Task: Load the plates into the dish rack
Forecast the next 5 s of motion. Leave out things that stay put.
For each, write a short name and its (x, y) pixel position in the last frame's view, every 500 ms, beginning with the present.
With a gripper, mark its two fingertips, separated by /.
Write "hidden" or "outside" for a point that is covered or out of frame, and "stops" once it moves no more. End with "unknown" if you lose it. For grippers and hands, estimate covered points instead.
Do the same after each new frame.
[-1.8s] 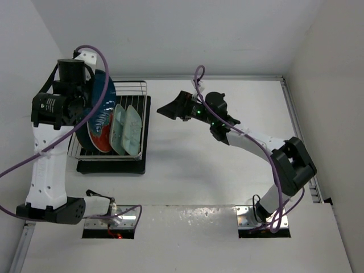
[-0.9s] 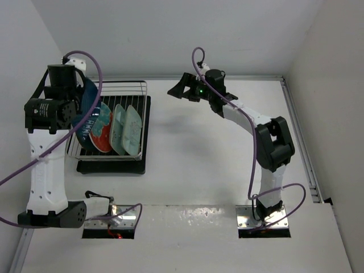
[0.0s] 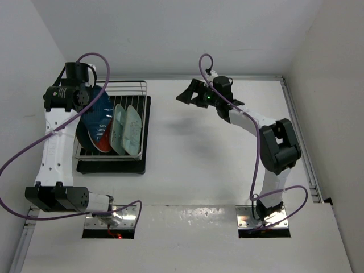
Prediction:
dark blue leaf-shaped plate: (97, 114) (103, 100) (121, 102) (134, 110) (134, 109) (133, 108) (129, 108) (126, 108) hidden hidden (76, 114)
robot's left gripper: (81, 109)/(81, 109) (83, 99)/(83, 99) (108, 99)/(108, 99) (122, 103)/(122, 103) (130, 111)/(130, 111) (129, 113)/(129, 113) (125, 103)/(125, 103) (105, 85)/(105, 85) (50, 78)/(50, 78) (36, 94)/(36, 94) (52, 103)/(52, 103)
robot's right gripper: (178, 98)/(190, 101) (180, 101)/(193, 104) (182, 105)/(199, 107) (189, 118)/(210, 120) (196, 128)/(217, 130) (199, 131)/(221, 133) (199, 131)/(221, 132) (197, 130)/(219, 130) (191, 127)/(212, 125) (188, 126)/(208, 123) (188, 124)/(208, 121)

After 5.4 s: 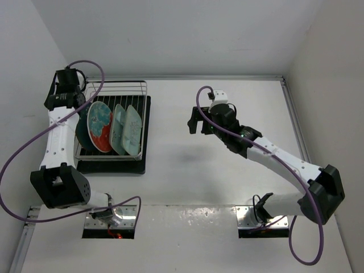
dark blue leaf-shaped plate: (78, 115) hidden hidden hidden hidden (78, 119) (79, 121) hidden hidden (87, 130) (86, 130)
red and teal floral plate: (101, 127) (101, 127) (101, 127) (101, 127) (102, 127) (105, 126) (104, 126) (104, 126) (106, 126) stops
dark teal round plate: (87, 127) (89, 127) hidden hidden hidden hidden hidden hidden (96, 125) stops
robot's left gripper: (58, 108)/(58, 108) (64, 111)/(64, 111) (69, 114)/(69, 114) (70, 114)/(70, 114) (70, 114)/(70, 114) (73, 118)/(73, 118) (76, 122)/(76, 122) (73, 122)/(77, 123) (72, 117)/(80, 119) (64, 104)/(79, 107) (86, 103)/(101, 108)
robot's right gripper: (189, 122)/(209, 120) (185, 118)/(206, 116) (185, 118)/(206, 115) (186, 119)/(207, 116) (187, 118)/(208, 115) (189, 119)/(210, 116) (191, 119)/(213, 116) (191, 120)/(213, 117) (191, 121)/(213, 117) (187, 122)/(208, 117) (181, 126)/(201, 119)

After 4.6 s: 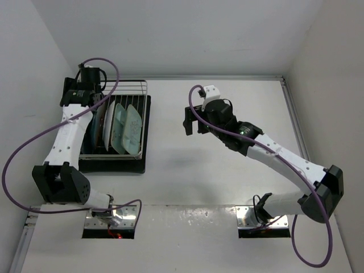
red and teal floral plate: (109, 126) (109, 126) (109, 126) (109, 126) (109, 126) (108, 126) (104, 126) (101, 126) stops
robot's left gripper: (63, 104)/(79, 106) (92, 106)/(104, 110) (93, 117)/(100, 120) (75, 118)/(83, 119) (77, 91)/(99, 97) (103, 107)/(122, 117) (84, 108)/(103, 116) (73, 109)/(94, 116) (50, 97)/(77, 100) (27, 165)/(53, 156) (29, 175)/(54, 164)
robot's right gripper: (185, 122)/(206, 117) (181, 130)/(201, 123) (185, 136)/(204, 128) (185, 135)/(204, 128) (184, 135)/(204, 128) (185, 136)/(204, 129) (186, 137)/(205, 130) (187, 137)/(206, 130) (195, 131)/(215, 127) (217, 127)/(236, 127) (217, 135)/(236, 133)

